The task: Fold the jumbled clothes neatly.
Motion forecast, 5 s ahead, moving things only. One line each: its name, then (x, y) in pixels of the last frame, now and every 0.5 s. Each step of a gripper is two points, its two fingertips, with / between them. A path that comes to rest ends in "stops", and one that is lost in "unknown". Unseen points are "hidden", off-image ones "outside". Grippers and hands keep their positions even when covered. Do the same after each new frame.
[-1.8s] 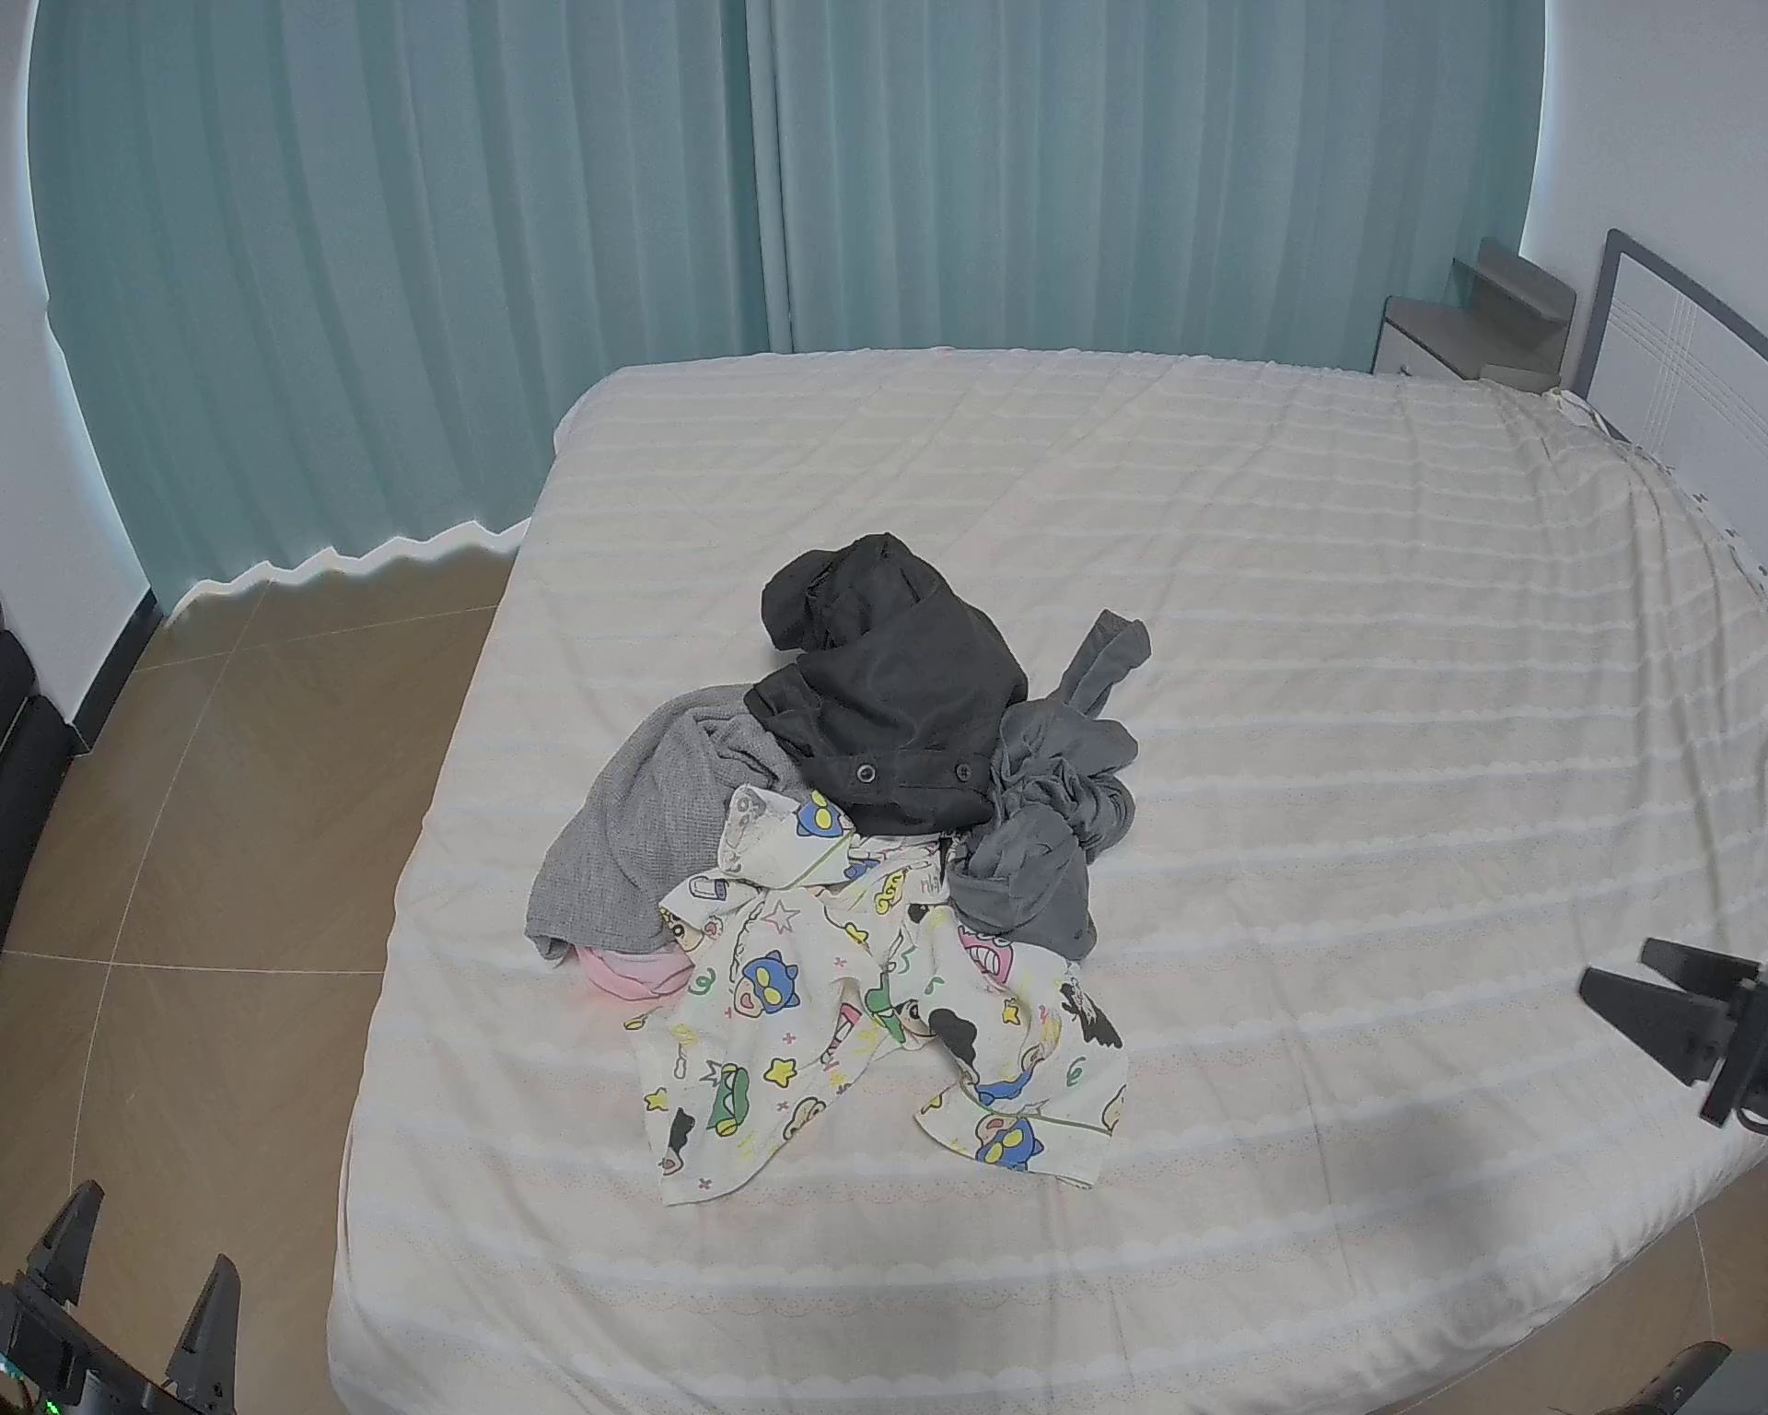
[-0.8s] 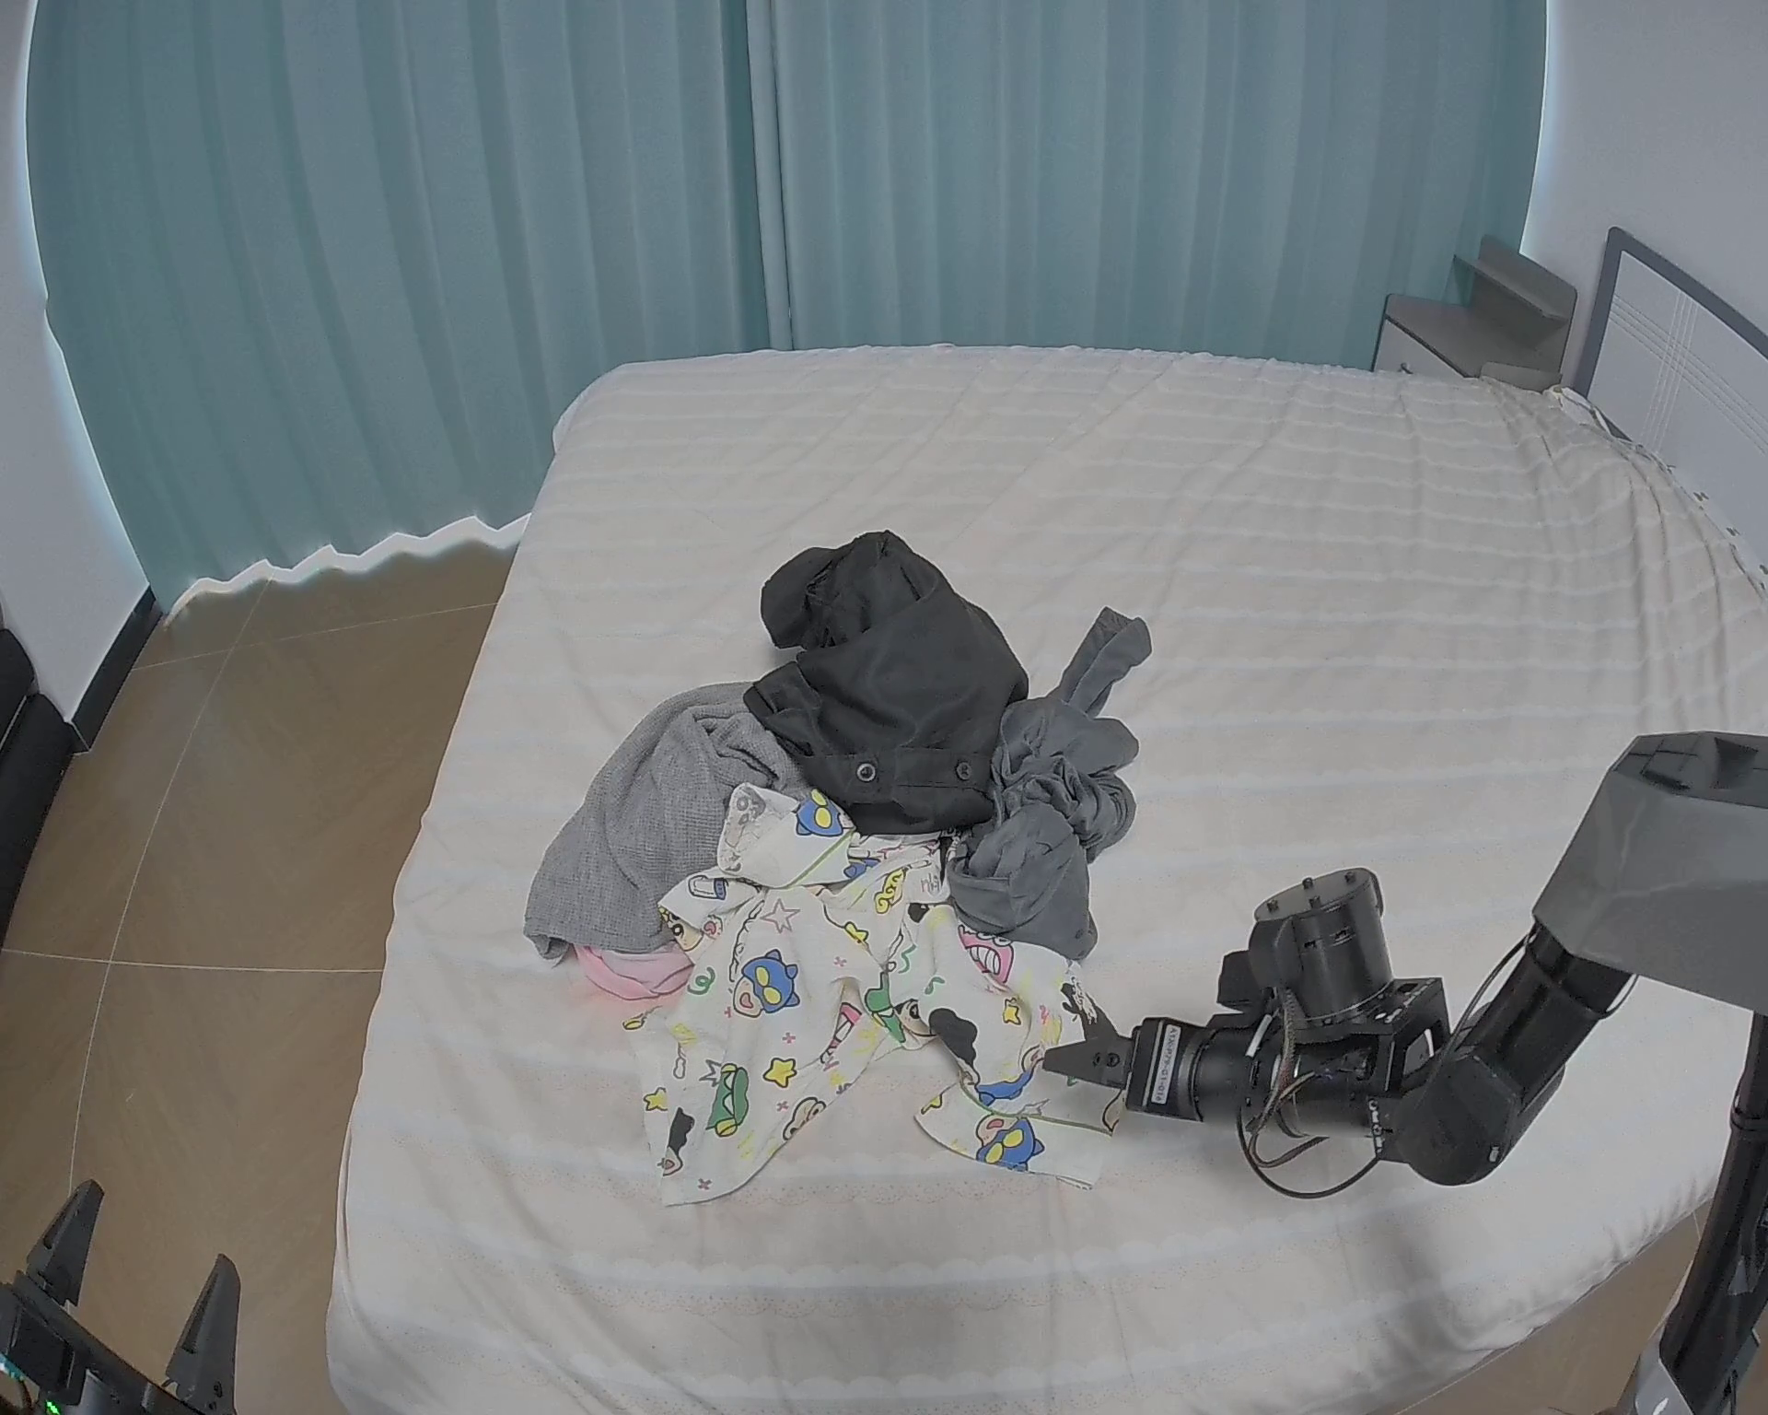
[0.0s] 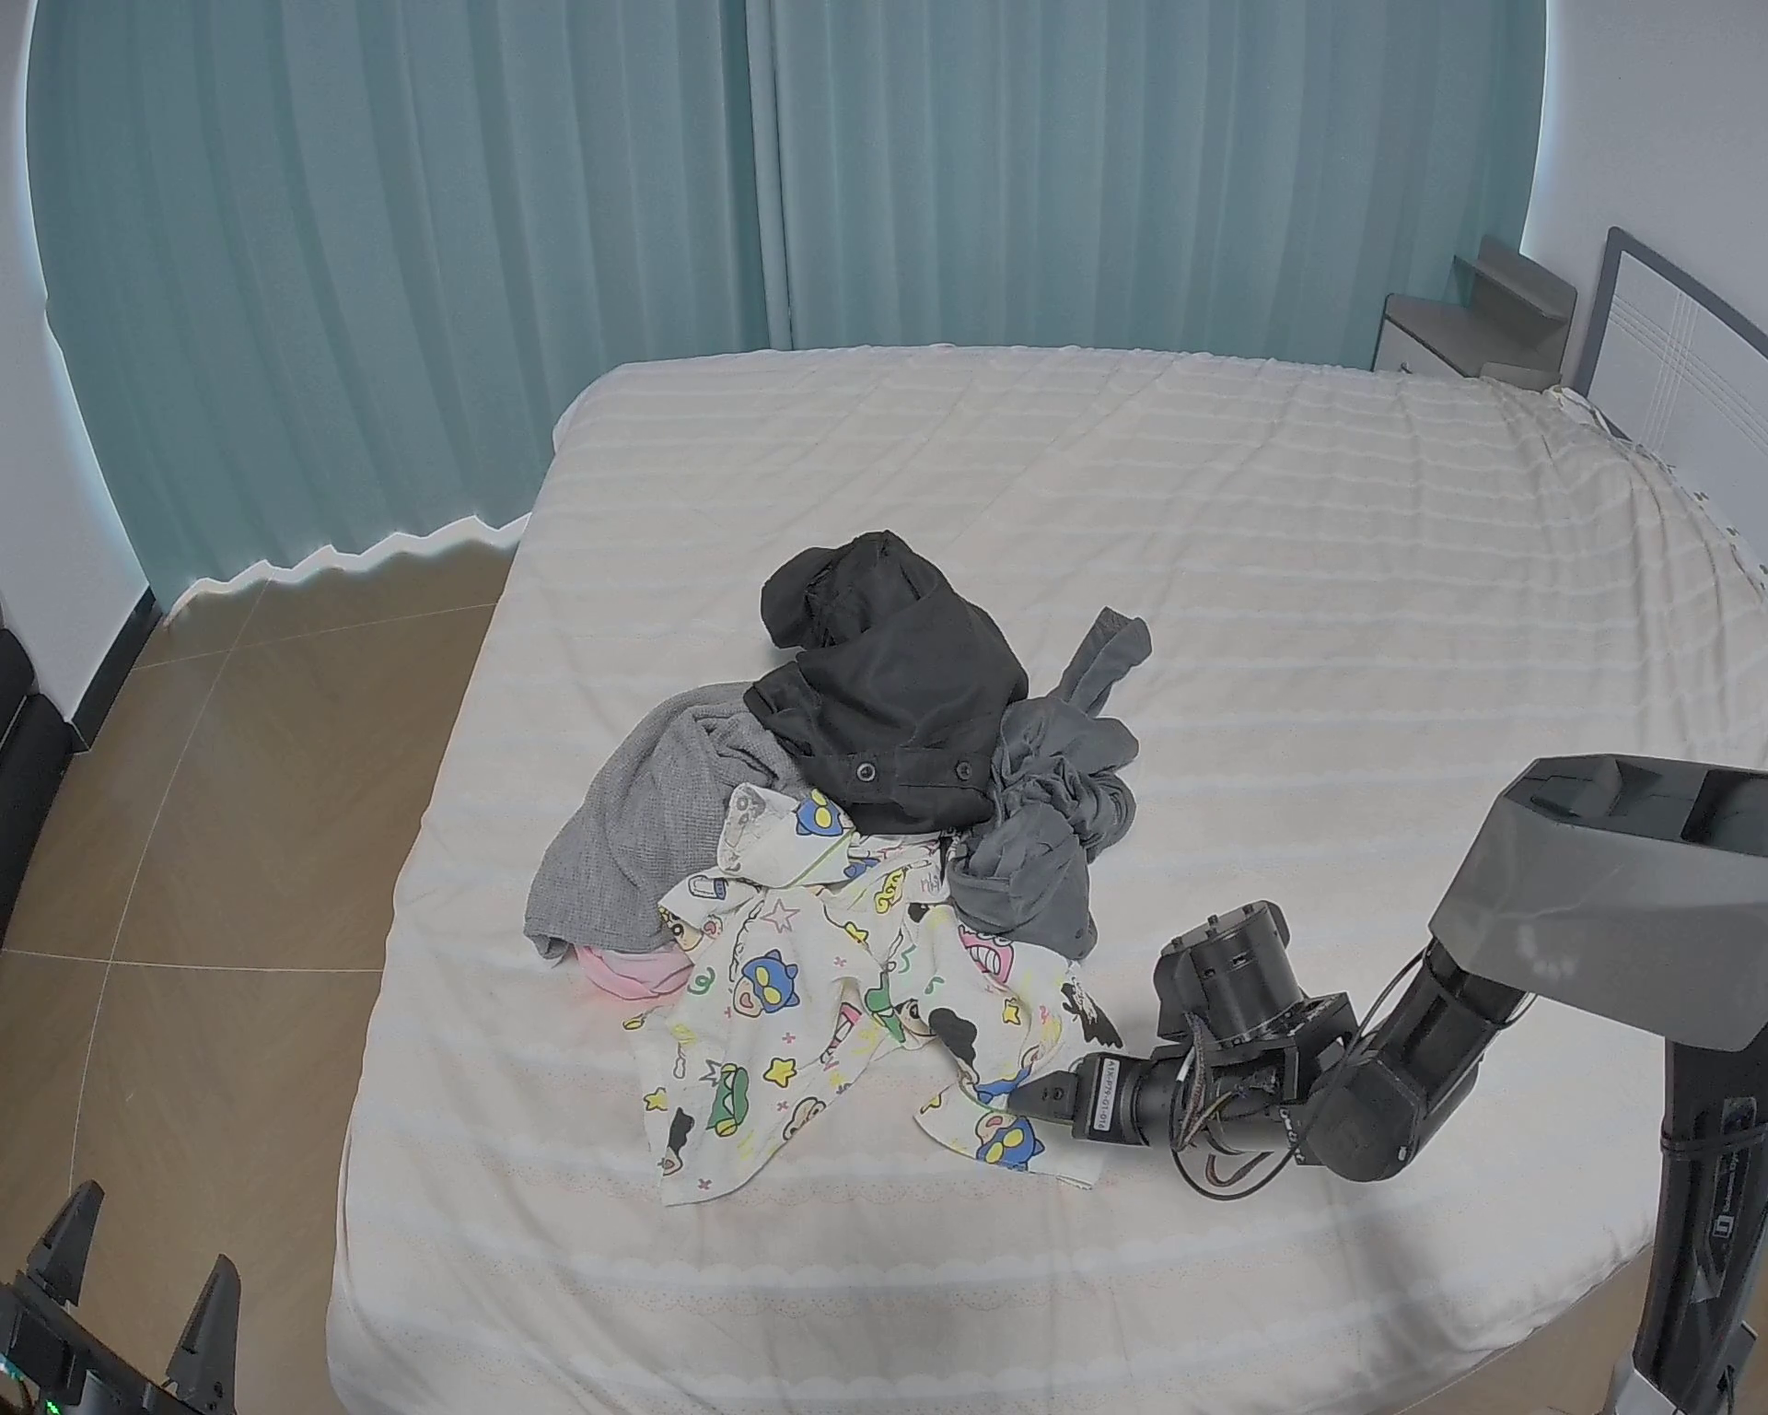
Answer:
white cartoon-print pajama shirt: (859, 995) (854, 995) (854, 984) (859, 970) (882, 938) (942, 830) (943, 754) (931, 701) (931, 684) (939, 672) (958, 660)
robot's left gripper: (95, 1195)/(219, 1268) (95, 1195)/(219, 1268) (95, 1195)/(219, 1268) (95, 1195)/(219, 1268) (94, 1187)/(227, 1276) (75, 1055)/(192, 1233) (440, 1161)/(539, 1331) (660, 1133)/(788, 1273) (776, 1120)/(940, 1209) (820, 1102)/(989, 1168) (811, 1058)/(977, 1101)
robot's right gripper: (1013, 1086)/(1125, 1105) (979, 1084)/(1074, 1097) (1035, 1079)/(1040, 1079) (1093, 971)/(1098, 972) (1154, 795)/(1158, 797) (1158, 556)/(1162, 560) (1065, 361)/(1070, 369) (981, 222)/(987, 231) (974, 211)/(981, 220) (1000, 207)/(1007, 216) (1068, 191)/(1073, 201)

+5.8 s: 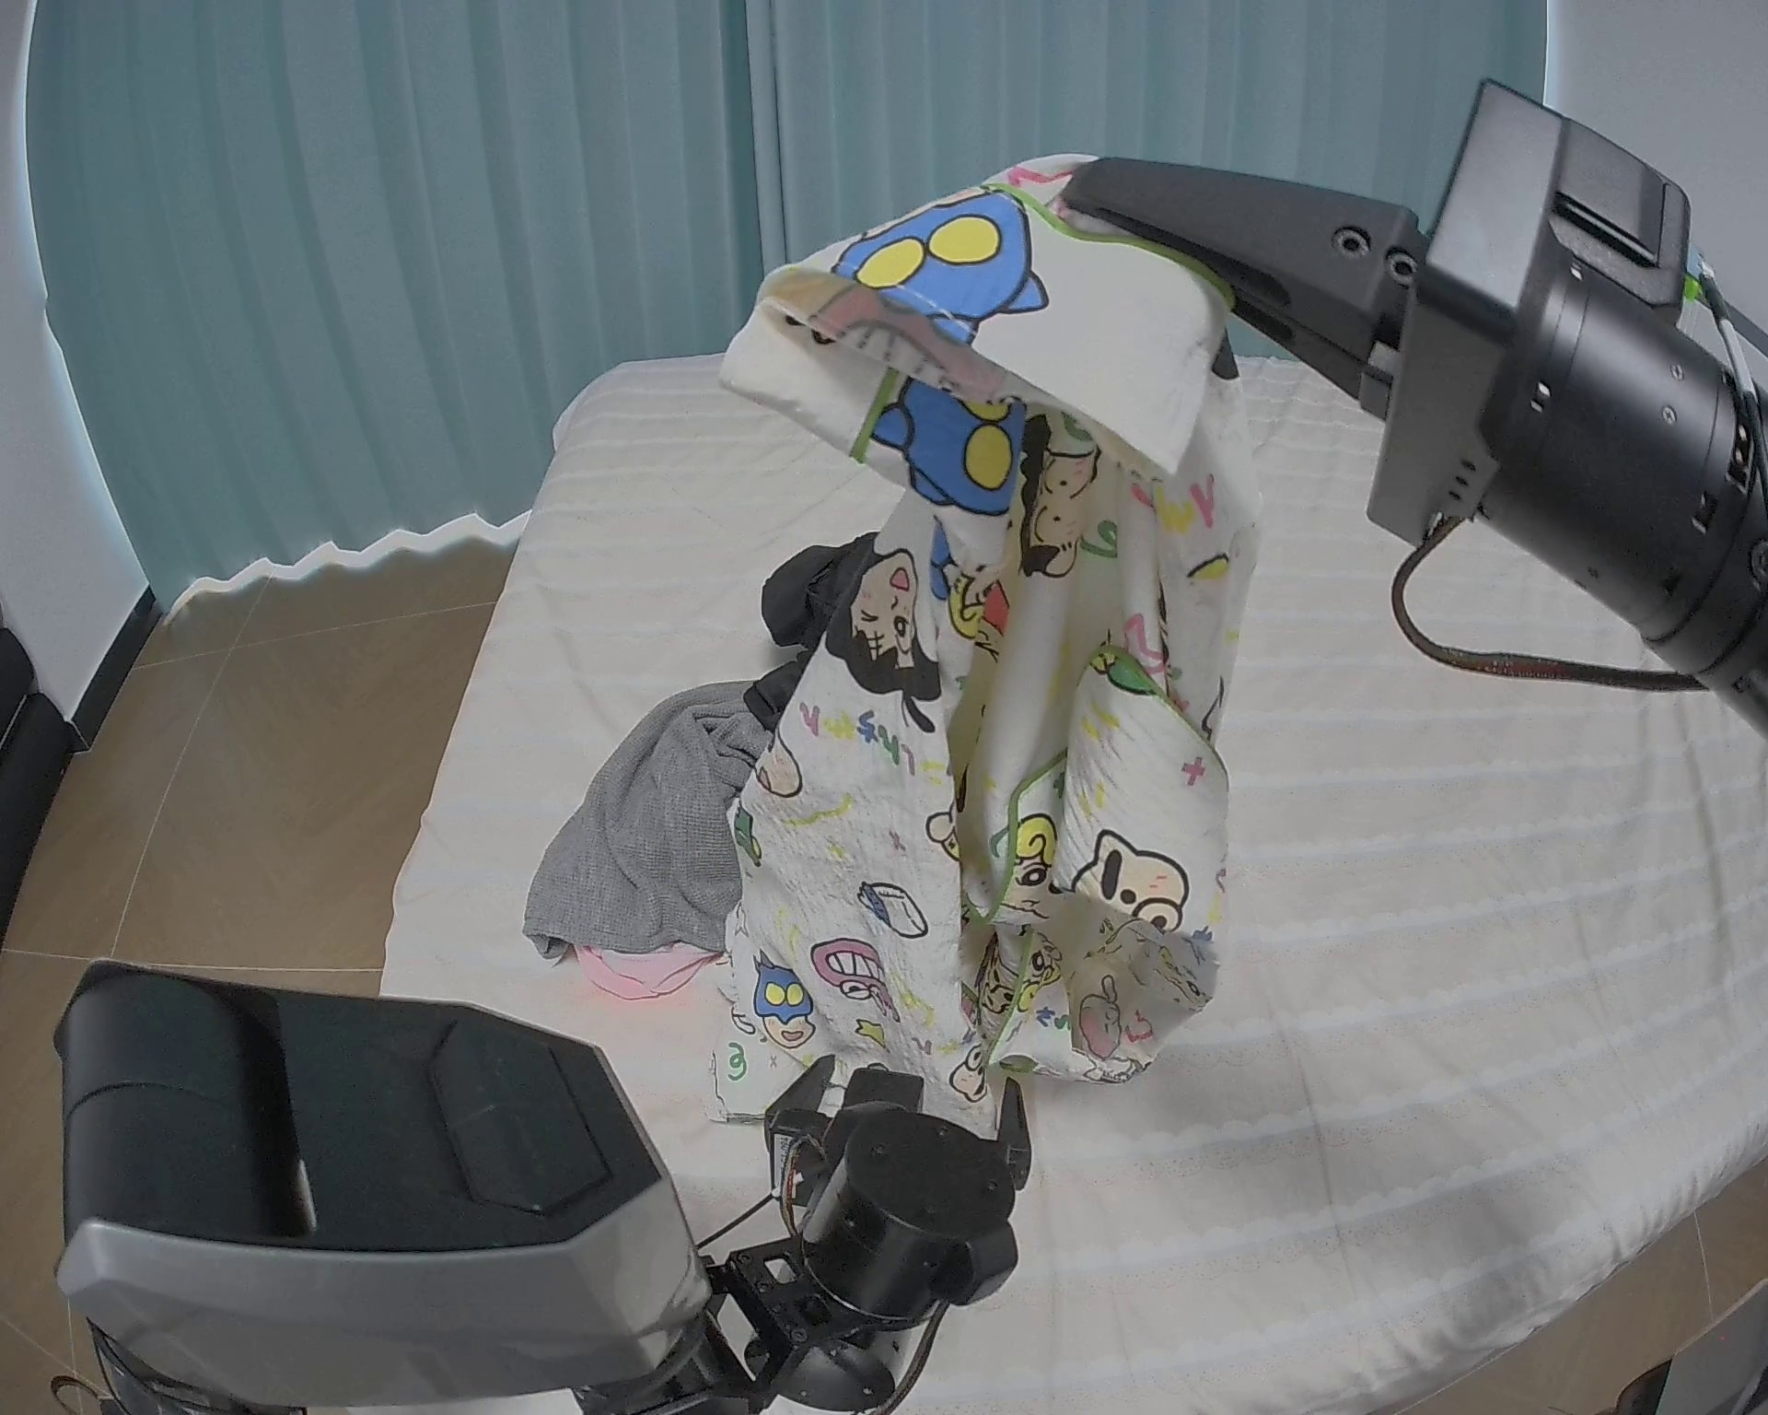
white cartoon-print pajama shirt: (989, 641) (979, 624) (1026, 653) (1118, 727) (1151, 822) (1055, 629) (971, 554) (955, 643) (954, 663) (961, 662) (977, 639)
robot's left gripper: (829, 1059)/(998, 1078) (829, 1069)/(1000, 1095) (821, 1096)/(857, 1101) (755, 1064)/(762, 1065) (557, 690)/(564, 689) (410, 283)/(417, 281) (246, 188)/(252, 184) (222, 276)/(228, 272) (213, 309)/(218, 305) (225, 328)/(230, 324) (229, 336)/(235, 332)
robot's right gripper: (1095, 131)/(1100, 143) (1038, 81)/(1043, 96) (1097, 89)/(1101, 103) (1282, 230)/(1284, 240) (1485, 350)/(1487, 357) (1608, 198)/(1608, 205) (1624, 228)/(1624, 236) (1612, 293)/(1613, 301) (1628, 295)/(1628, 302) (1626, 302)/(1626, 309) (1647, 278)/(1647, 286)

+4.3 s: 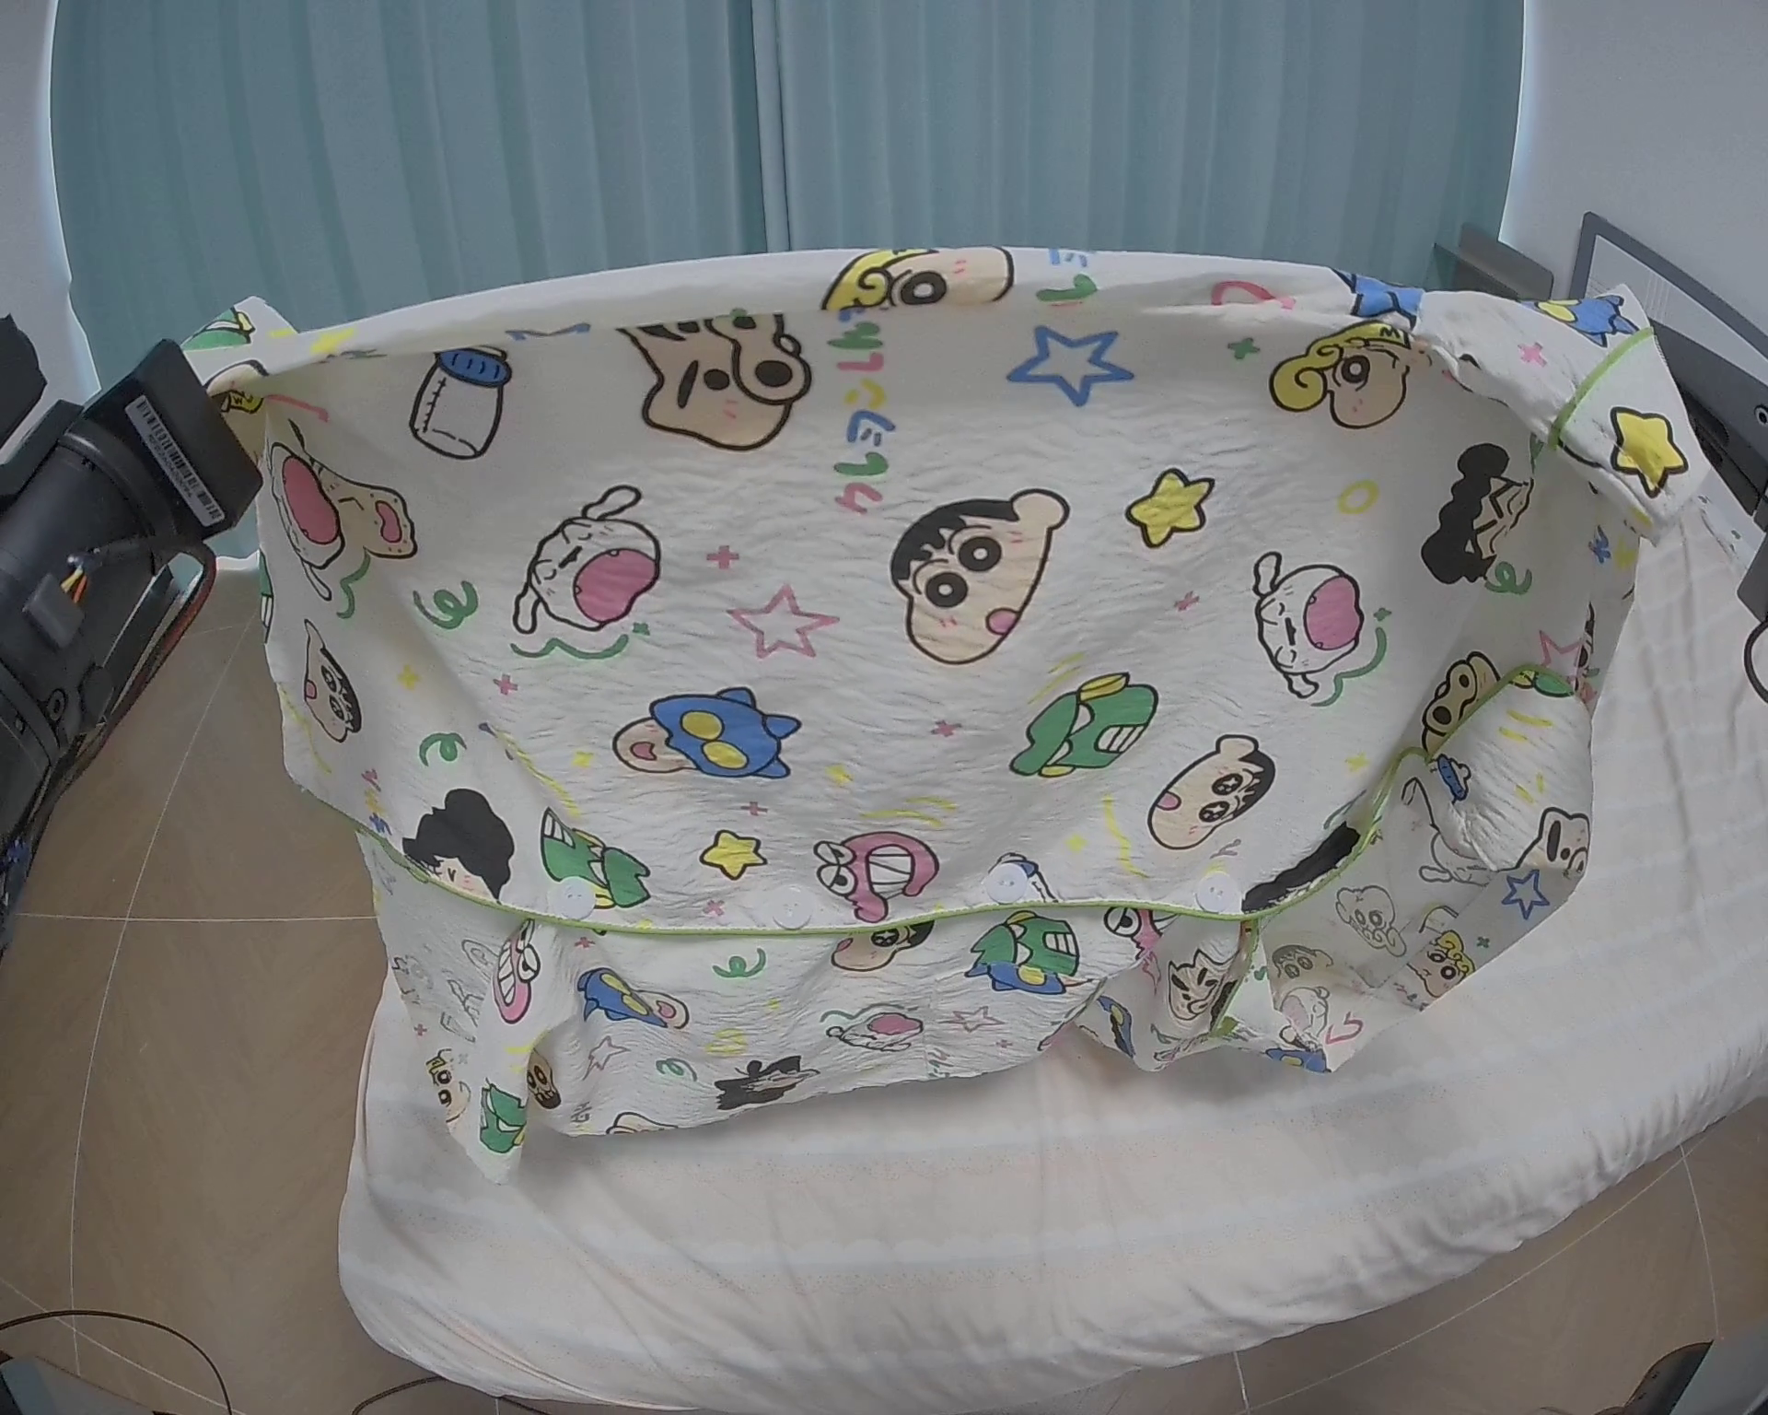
white cartoon-print pajama shirt: (953, 674) (974, 644) (976, 641) (975, 639) (970, 640) (972, 638) (978, 633) (986, 638) (984, 622) (1022, 572) (1001, 759)
robot's left gripper: (220, 320)/(225, 316) (229, 335)/(234, 331) (227, 334)/(233, 331) (229, 330)/(235, 326) (229, 325)/(235, 322) (229, 324)/(235, 321) (229, 326)/(235, 323) (232, 338)/(238, 335) (231, 359)/(236, 355) (179, 337)/(184, 333) (198, 500)/(204, 498)
robot's right gripper: (1627, 300)/(1627, 307) (1640, 279)/(1640, 286) (1668, 277)/(1668, 284) (1675, 277)/(1674, 284) (1666, 281)/(1666, 288) (1666, 277)/(1666, 284) (1669, 270)/(1669, 277) (1674, 271)/(1674, 278) (1690, 272)/(1689, 279) (1764, 231)/(1763, 237) (1748, 365)/(1747, 371)

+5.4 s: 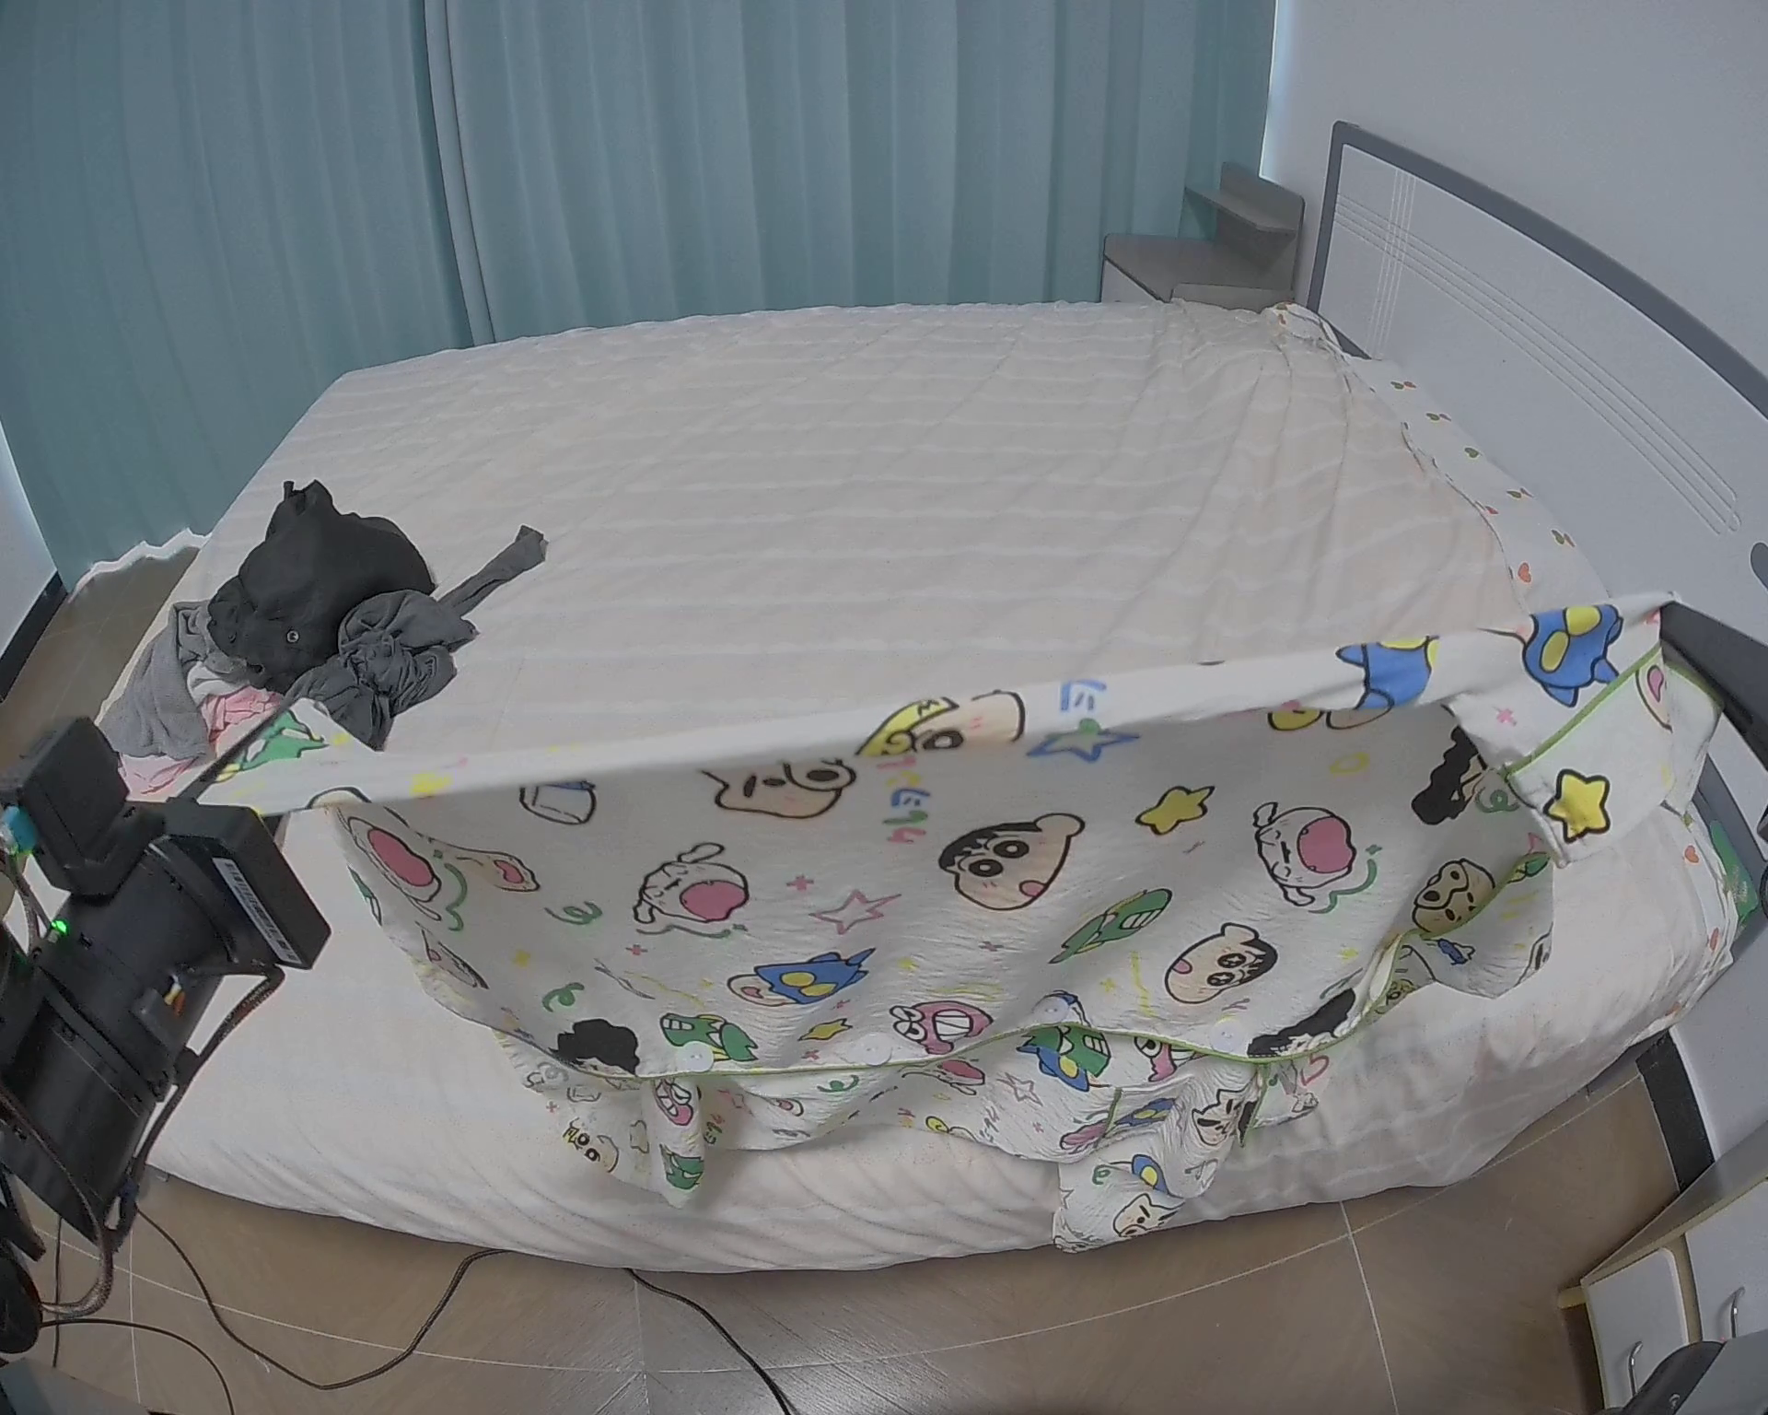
white cartoon-print pajama shirt: (984, 909) (991, 926) (997, 959) (988, 1041) (963, 1053) (959, 1035) (960, 1042) (961, 1049) stops
robot's left gripper: (278, 717)/(283, 717) (387, 677)/(393, 676) (491, 654)/(497, 653) (584, 761)/(589, 760) (622, 761)/(626, 760) (632, 763)/(636, 762) (564, 774)/(676, 746) (491, 722)/(601, 684) (466, 806)/(577, 750) (429, 863)/(537, 791) (409, 901)/(510, 822)
robot's right gripper: (1670, 588)/(1670, 593) (1607, 585)/(1608, 590) (1521, 573)/(1523, 577) (1415, 647)/(1418, 651) (1323, 688)/(1325, 691) (1272, 679)/(1275, 682) (1251, 667)/(1311, 743) (1283, 652)/(1315, 762) (1299, 557)/(1310, 681) (1325, 656)/(1346, 778) (1289, 645)/(1333, 766)

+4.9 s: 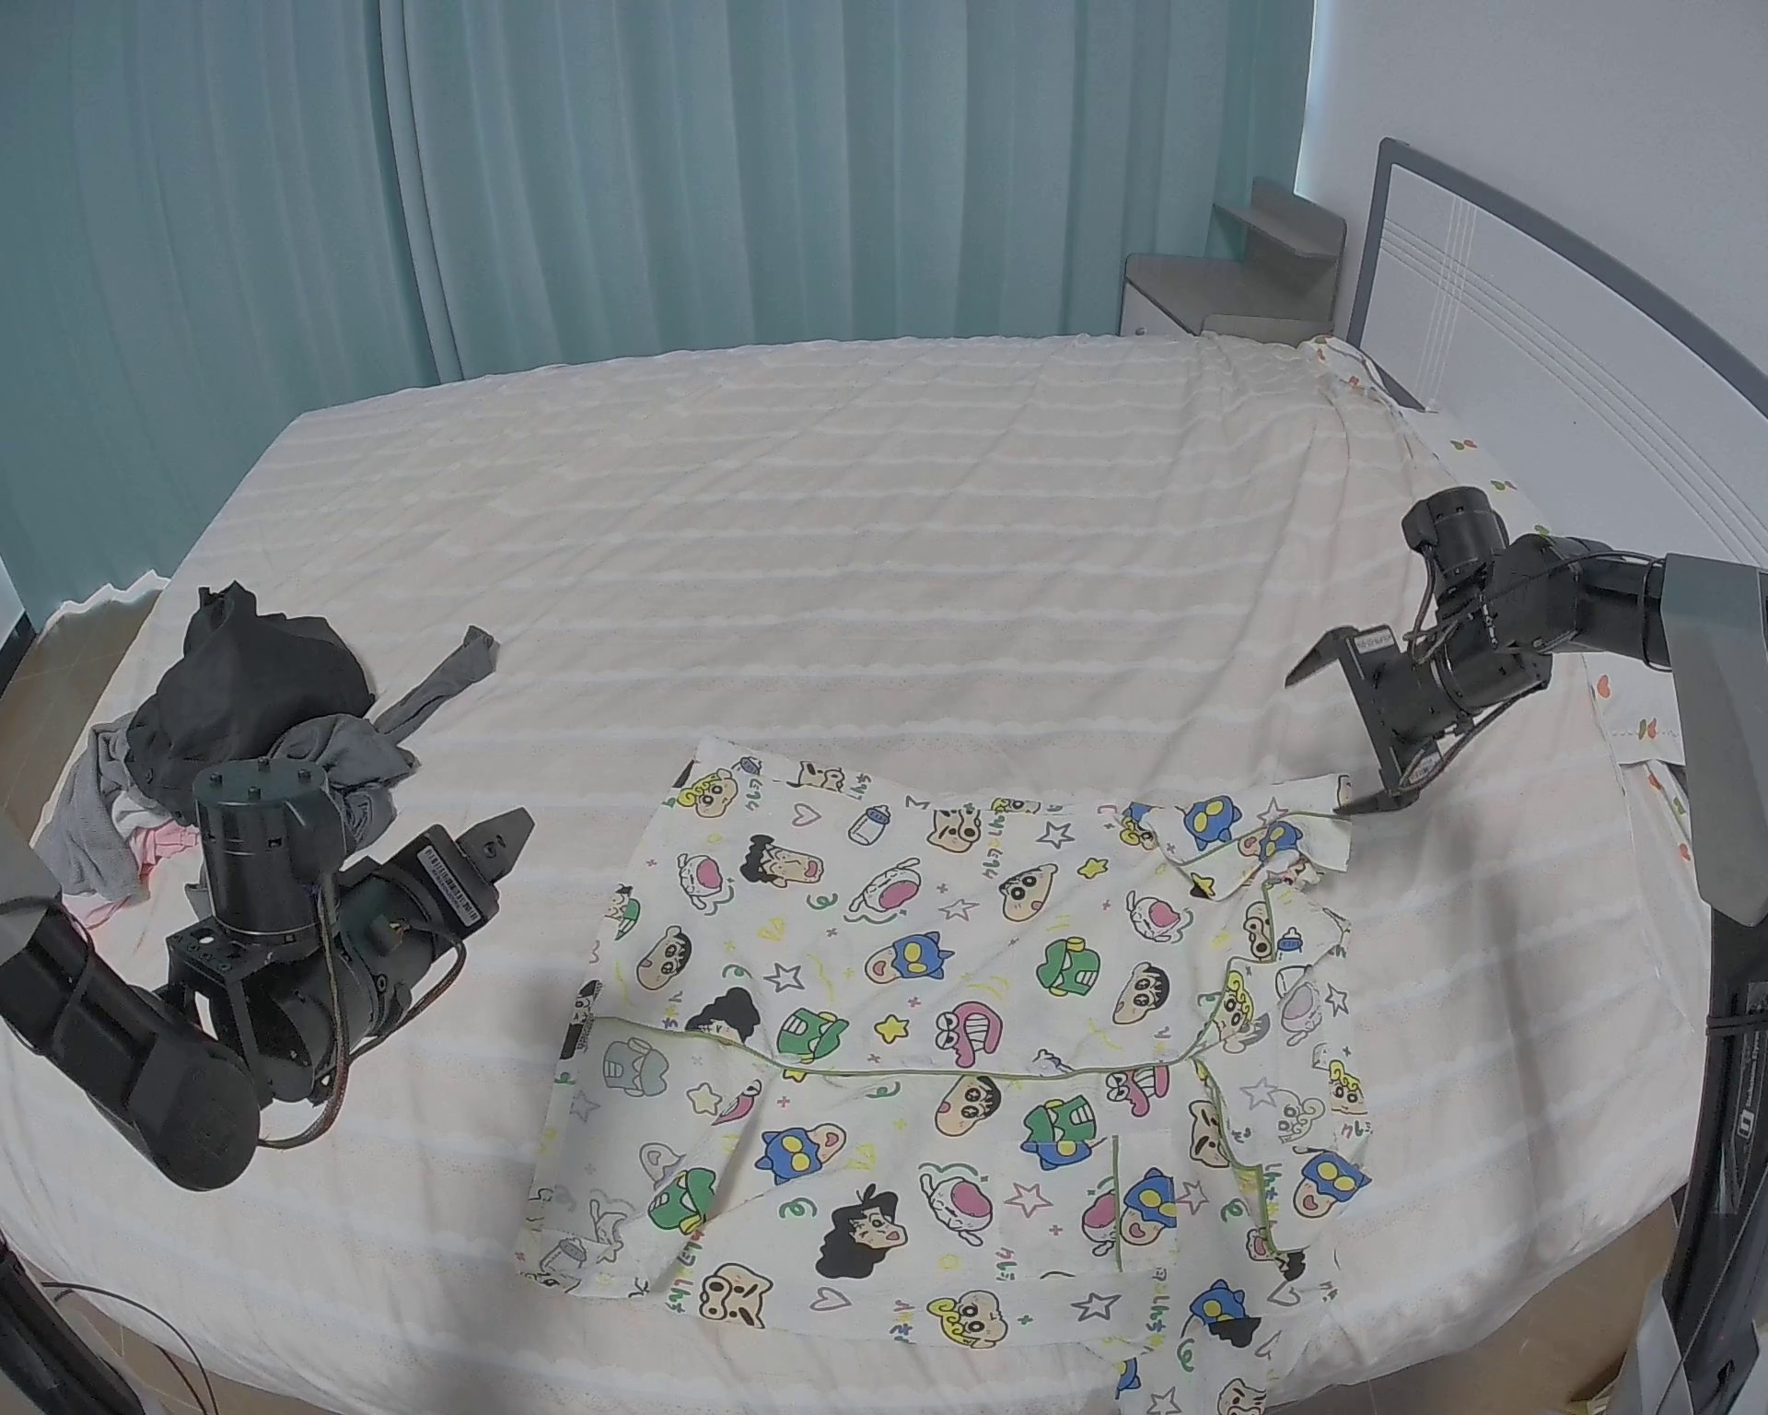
robot's left gripper: (411, 896)/(513, 818) (429, 937)/(524, 855) (522, 1078)/(616, 1003) (594, 1275)/(687, 1183) (620, 1260)/(710, 1164) (637, 1243)/(726, 1149) (666, 1189)/(672, 1183) (629, 1101)/(634, 1097) (568, 1064)/(573, 1060) (541, 1068)/(545, 1064) (477, 1091)/(561, 1023)
robot's right gripper: (1293, 675)/(1338, 794) (1242, 708)/(1304, 822) (1193, 856)/(1279, 949) (1371, 785)/(1418, 891) (1418, 789)/(1451, 892) (1443, 770)/(1470, 875) (1447, 767)/(1472, 872) (1446, 767)/(1471, 872) (1447, 767)/(1471, 872) (1447, 770)/(1471, 875) (1442, 801)/(1475, 900)

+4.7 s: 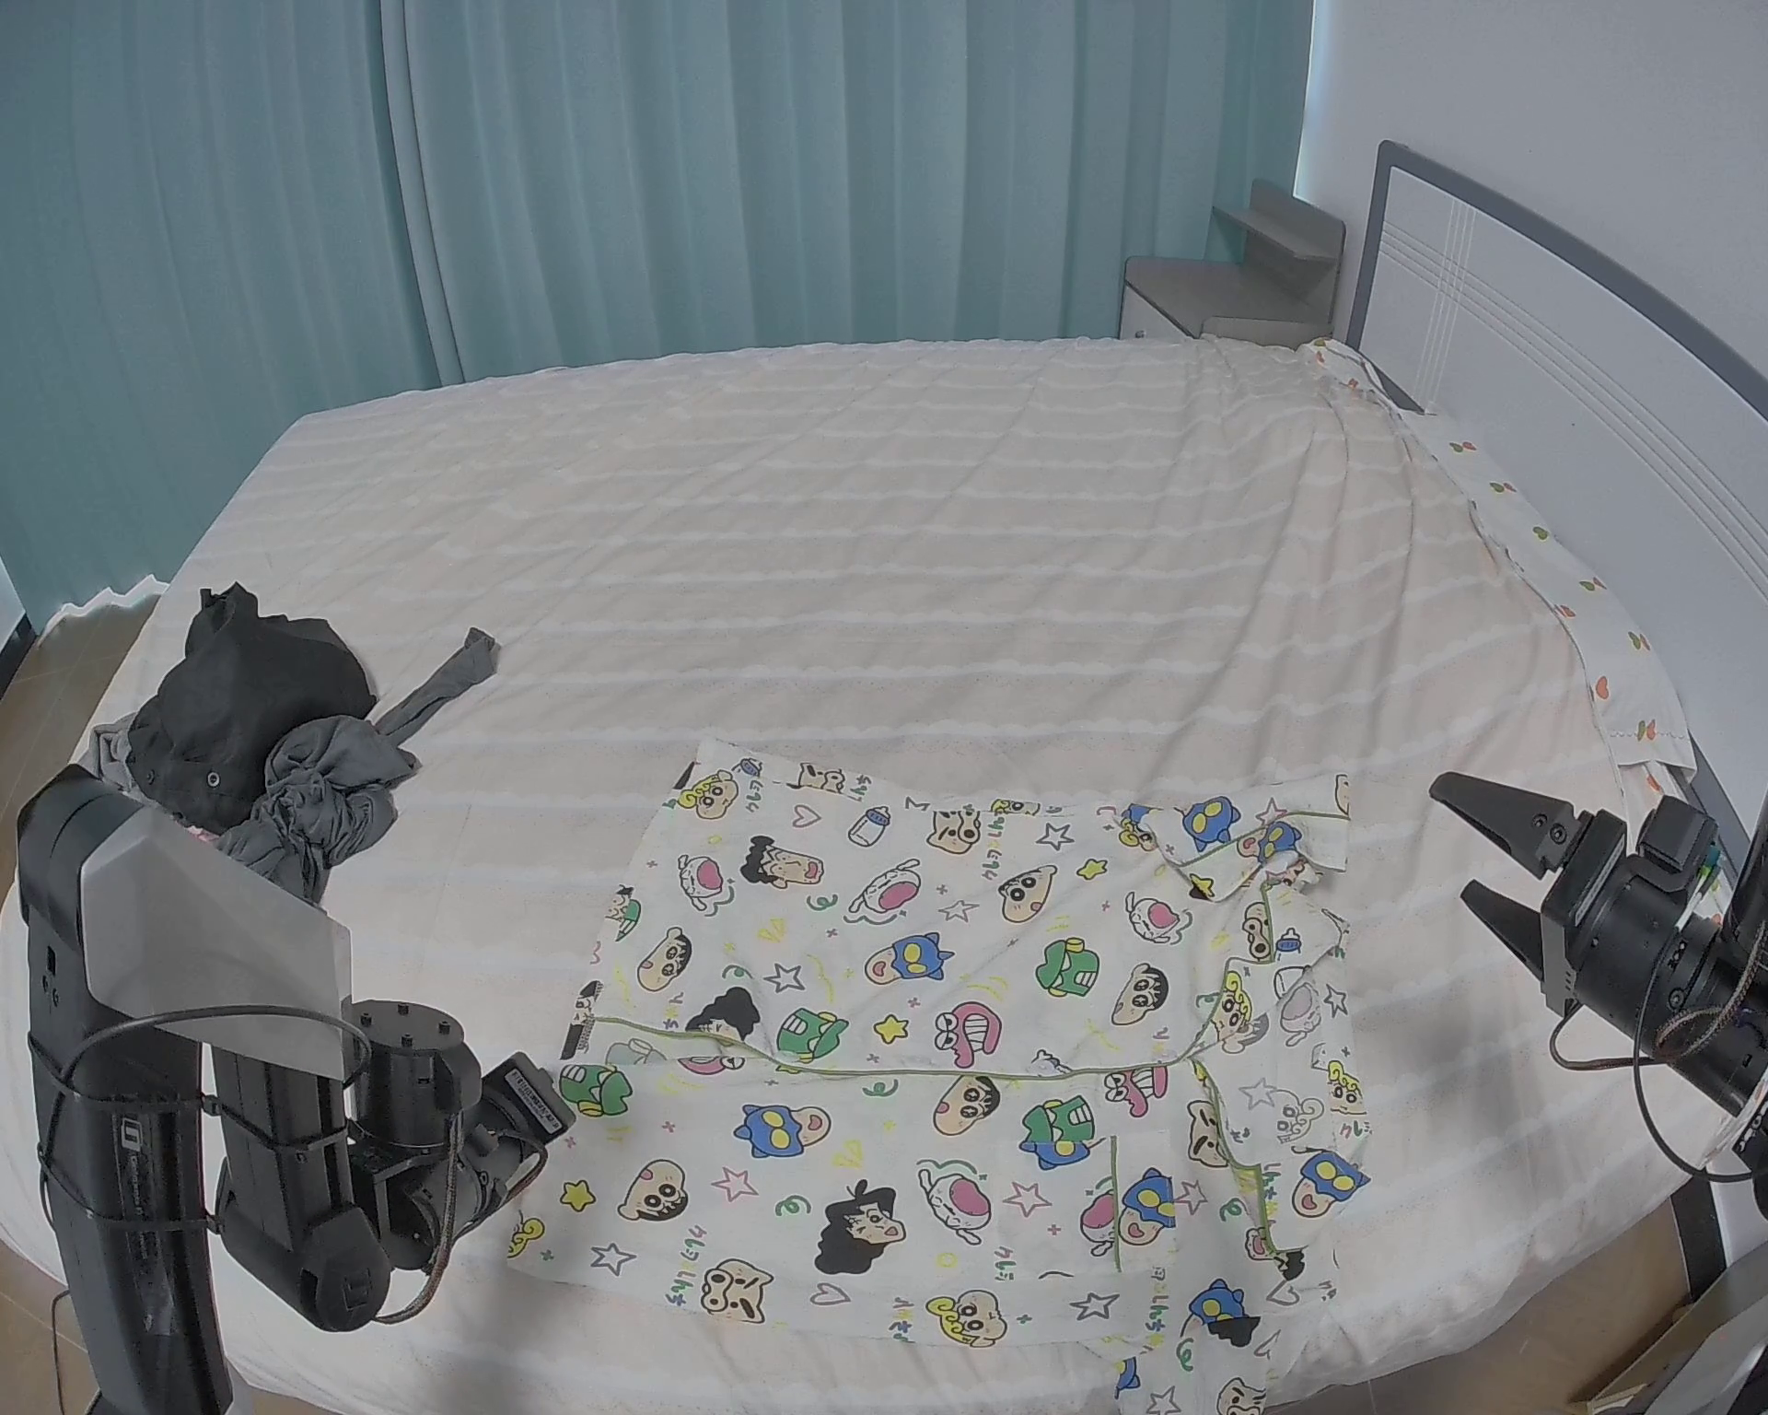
white cartoon-print pajama shirt: (956, 1058) (956, 1058) (956, 1058) (956, 1058) (956, 1058) (964, 1057) (986, 1052) (1010, 1046) stops
robot's left gripper: (528, 1080)/(539, 1072) (467, 1078)/(547, 1003) (541, 1131)/(575, 1031) (572, 1178)/(587, 1063) (573, 1183)/(589, 1067) (573, 1183)/(588, 1067) (572, 1182)/(588, 1067) (572, 1182)/(588, 1067) (562, 1176)/(584, 1064) (536, 1274)/(625, 1208) (555, 1282)/(672, 1241)
robot's right gripper: (1446, 771)/(1471, 876) (1420, 874)/(1472, 955) (1362, 984)/(1419, 1046) (1310, 998)/(1371, 1050) (1293, 1010)/(1352, 1058) (1332, 1023)/(1335, 1026) (1412, 977)/(1415, 979) (1463, 941)/(1466, 944) (1455, 926)/(1484, 957) (1447, 919)/(1501, 975) (1429, 943)/(1485, 997)

